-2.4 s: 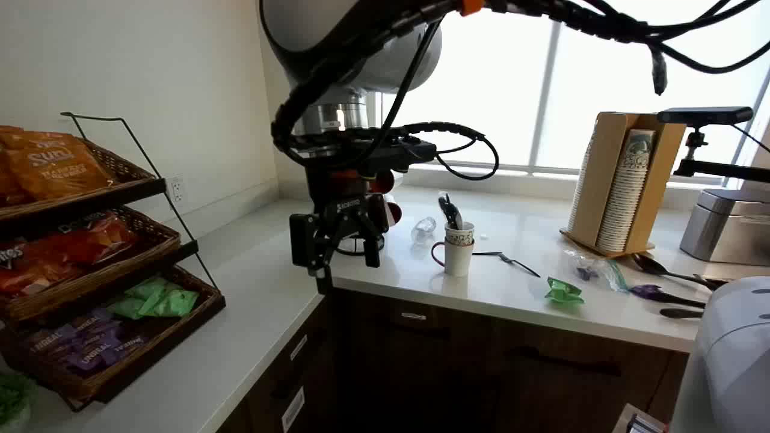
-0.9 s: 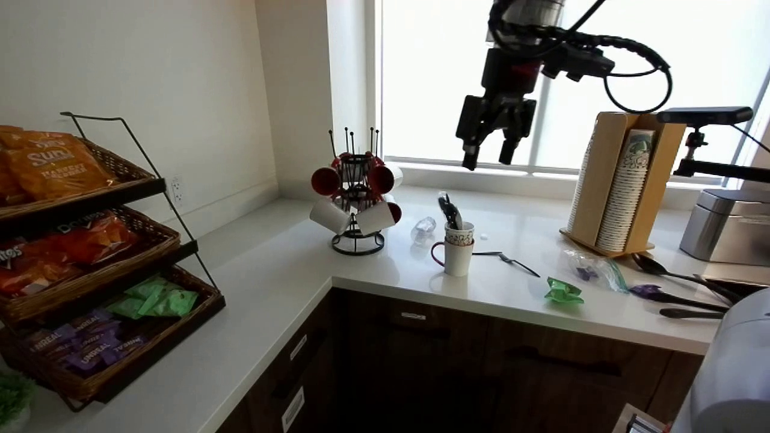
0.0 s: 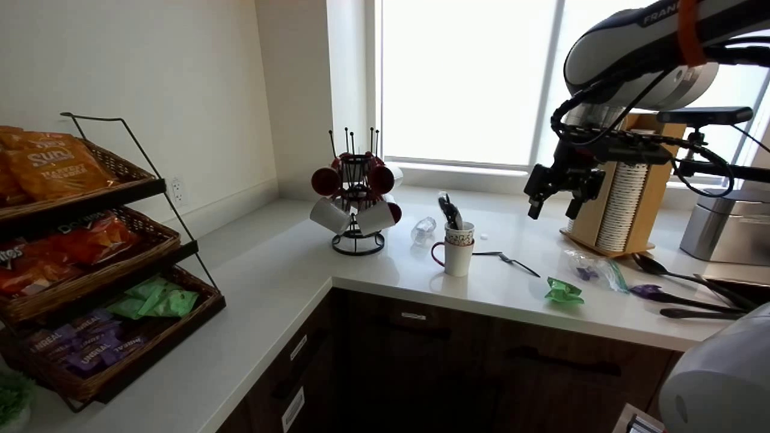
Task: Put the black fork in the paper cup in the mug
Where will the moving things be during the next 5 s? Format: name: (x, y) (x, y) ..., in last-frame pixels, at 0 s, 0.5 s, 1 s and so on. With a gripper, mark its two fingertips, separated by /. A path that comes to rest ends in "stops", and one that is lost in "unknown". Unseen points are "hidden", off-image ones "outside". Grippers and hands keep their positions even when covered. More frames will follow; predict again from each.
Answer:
gripper: (569, 218)/(535, 218) (568, 216)/(533, 217) (545, 215)/(514, 219) (549, 226)/(523, 233) (542, 242)/(519, 249) (541, 240)/(518, 247) (540, 241)/(520, 250) (536, 249)/(519, 259) (530, 255)/(516, 264) (526, 260)/(516, 269) (521, 264)/(515, 270)

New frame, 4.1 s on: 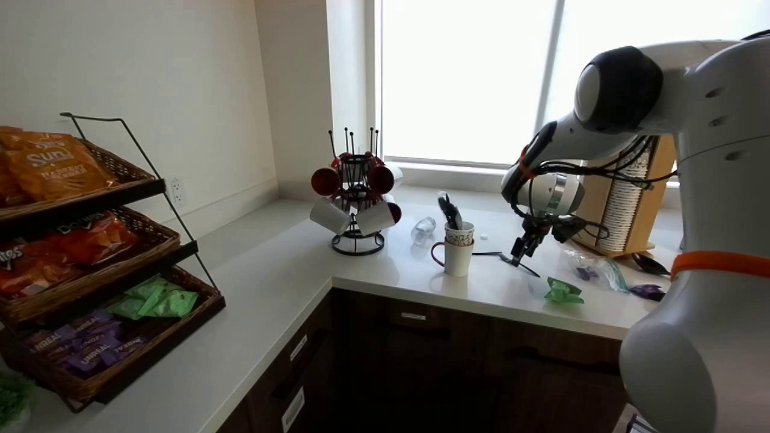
black plastic fork: (519, 263) (517, 263) (516, 263) (512, 258) (500, 229) (488, 198) (481, 184) (478, 194) (468, 192) (463, 194) (460, 204)
gripper: (529, 256)/(516, 265) (525, 261)/(515, 269) (520, 265)/(515, 269) (512, 260)/(512, 261) (495, 216)/(494, 217) (485, 170)/(484, 170) (479, 201)/(478, 201) (480, 196)/(479, 196) (466, 193)/(465, 193) (460, 195)/(459, 196) (458, 205)/(457, 206)

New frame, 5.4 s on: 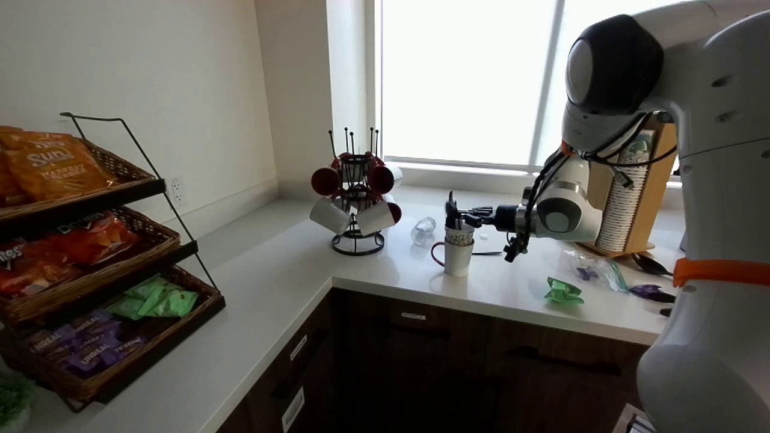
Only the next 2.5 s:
gripper: (454, 215)/(453, 216) (454, 220)/(452, 222) (466, 201)/(457, 209) (484, 194)/(472, 205) (501, 196)/(486, 209) (512, 193)/(494, 211)

